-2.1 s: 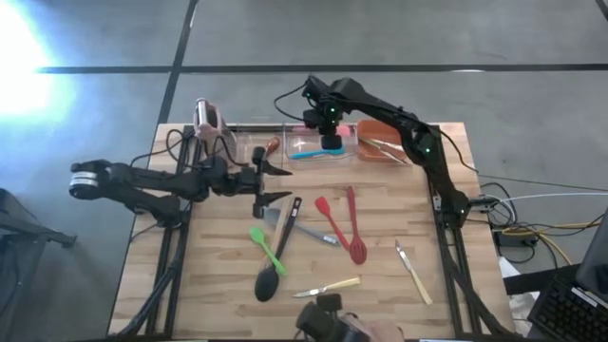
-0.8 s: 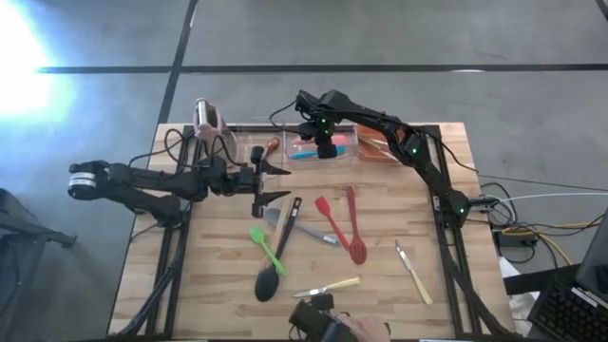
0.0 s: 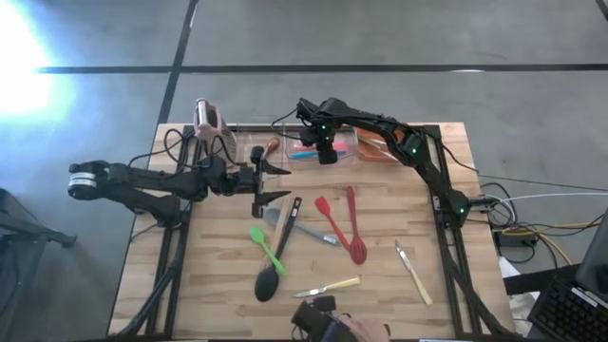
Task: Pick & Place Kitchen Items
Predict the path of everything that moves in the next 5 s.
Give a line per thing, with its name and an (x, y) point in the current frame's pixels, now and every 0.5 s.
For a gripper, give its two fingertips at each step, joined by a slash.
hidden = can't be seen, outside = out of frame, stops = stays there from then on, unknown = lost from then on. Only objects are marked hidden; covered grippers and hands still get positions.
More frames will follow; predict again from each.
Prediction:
robot's right gripper: (321, 151)/(321, 151) (319, 152)/(318, 148) (317, 145)/(317, 140) (323, 136)/(323, 132) (332, 154)/(333, 147) (348, 179)/(349, 173) (356, 207)/(359, 201) (350, 206)/(357, 201) (346, 195)/(356, 190) (344, 202)/(355, 196) (346, 205)/(354, 201)

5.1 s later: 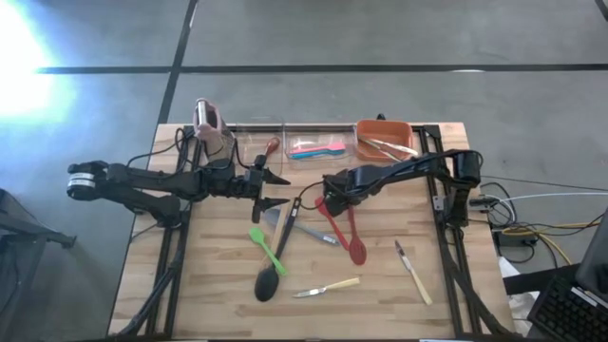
red slotted spoon: (354, 229) (365, 224) (369, 222) (359, 208) (342, 183) (322, 182) (315, 187) (318, 194) (322, 202) stops
robot's left gripper: (291, 183)/(290, 199) (291, 183)/(290, 199) (291, 183)/(290, 199) (290, 183)/(290, 199) (291, 183)/(290, 197) (300, 182)/(297, 197) (314, 180)/(311, 194) (311, 189)/(306, 193) (308, 184)/(307, 177) (321, 199)/(321, 191) (330, 209)/(333, 201)
robot's right gripper: (347, 206)/(354, 202) (350, 206)/(353, 203) (352, 200)/(355, 198) (342, 190)/(345, 187) (327, 165)/(329, 161) (308, 173)/(310, 168) (305, 184)/(306, 179) (306, 191)/(307, 185) (308, 209)/(307, 203) (311, 214)/(310, 208) (311, 219)/(309, 214)

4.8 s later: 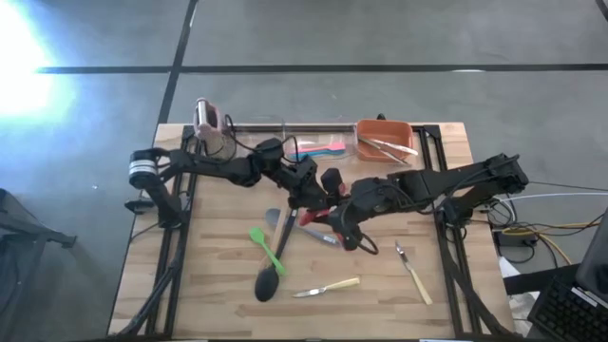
red slotted spoon: (325, 204) (325, 204) (327, 202) (325, 201) (324, 199) (310, 187) (281, 145) (263, 123) (264, 129) (263, 135) (264, 143)
robot's left gripper: (327, 208)/(329, 199) (332, 213)/(335, 205) (333, 210)/(334, 209) (332, 212)/(333, 211) (330, 211)/(330, 210) (312, 196)/(312, 197) (283, 151)/(285, 153) (265, 127)/(267, 128) (264, 131)/(266, 132) (263, 137)/(265, 138) (263, 144)/(265, 145)
robot's right gripper: (312, 217)/(310, 212) (311, 221)/(309, 216) (311, 224)/(309, 219) (309, 219)/(308, 218) (340, 188)/(341, 186) (369, 177)/(369, 175) (382, 180)/(382, 178) stops

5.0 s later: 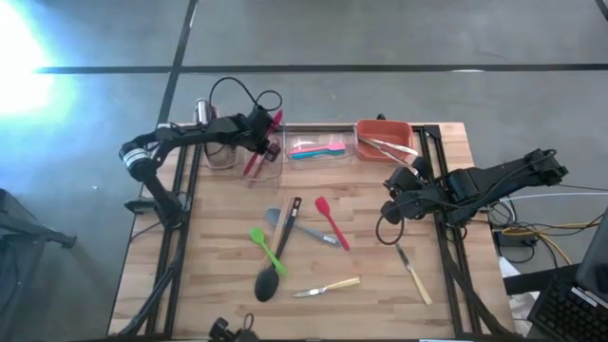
robot's left gripper: (263, 144)/(265, 145) (264, 145)/(266, 147) (261, 141)/(269, 146) (257, 133)/(265, 139) (258, 128)/(266, 136) (277, 145)/(282, 156) (289, 194)/(291, 207) (291, 214)/(292, 224) (290, 216)/(290, 225) (287, 214)/(287, 223) (286, 198)/(287, 206)
robot's right gripper: (384, 184)/(385, 182) (384, 184)/(385, 182) (384, 184)/(385, 182) (384, 184)/(385, 182) (383, 184)/(384, 182) (382, 184)/(383, 182) (382, 187)/(383, 185) (380, 190)/(381, 189) (374, 218)/(375, 216) (370, 253)/(371, 251) (401, 268)/(406, 262)

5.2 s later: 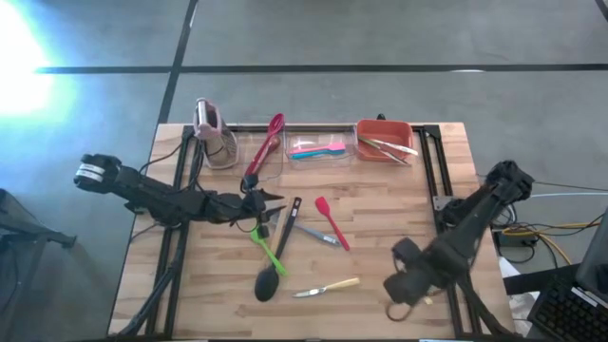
knife with cream handle: (413, 274) (413, 274) (413, 274) (413, 274) (413, 274) (413, 274) (413, 274) (412, 274) (412, 274) (406, 273) (398, 271)
robot's right gripper: (406, 282)/(415, 275) (414, 302)/(426, 295) (415, 299)/(429, 292) (410, 291)/(424, 284) (419, 298)/(432, 290) (414, 292)/(426, 284) (416, 296)/(428, 289) (418, 301)/(431, 294) (422, 299)/(429, 295) (422, 295)/(425, 293) (411, 293)/(414, 291)

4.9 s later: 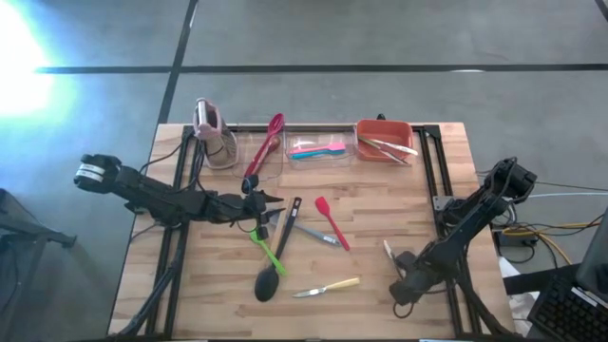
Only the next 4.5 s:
knife with cream handle: (400, 272) (391, 265) (383, 256) (372, 250) (369, 249) (367, 250) (366, 253) stops
robot's left gripper: (284, 200)/(286, 208) (285, 198)/(287, 206) (286, 203)/(286, 211) (293, 212)/(293, 218) (316, 230)/(314, 238) (331, 227)/(328, 235) (338, 215)/(333, 226) (342, 222)/(335, 232) (346, 226)/(338, 235) (346, 228)/(344, 232)
robot's right gripper: (413, 293)/(416, 292) (403, 287)/(406, 285) (393, 275)/(396, 274) (383, 268)/(384, 266) (380, 268)/(382, 266) (378, 266)/(379, 263) (376, 268)/(378, 266) (374, 270)/(376, 267) stops

